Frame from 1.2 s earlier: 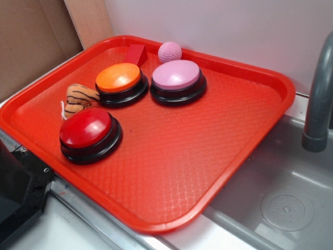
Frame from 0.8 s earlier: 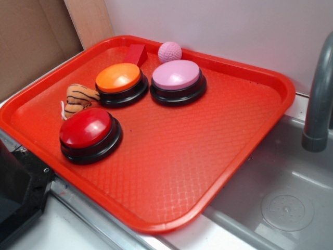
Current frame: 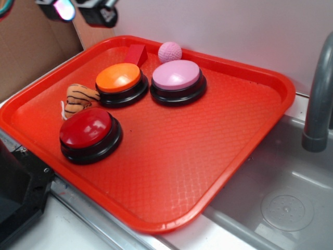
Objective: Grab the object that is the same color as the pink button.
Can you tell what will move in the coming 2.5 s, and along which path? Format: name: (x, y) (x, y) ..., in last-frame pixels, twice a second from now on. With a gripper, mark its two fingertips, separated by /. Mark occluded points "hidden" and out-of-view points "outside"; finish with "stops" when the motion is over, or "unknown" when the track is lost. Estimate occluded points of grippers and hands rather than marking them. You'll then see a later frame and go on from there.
robot's right gripper: (72, 28)/(105, 33) (121, 41)/(151, 40) (146, 43)/(174, 43) (151, 49)/(178, 51) (150, 58)/(174, 61) (149, 57)/(165, 59)

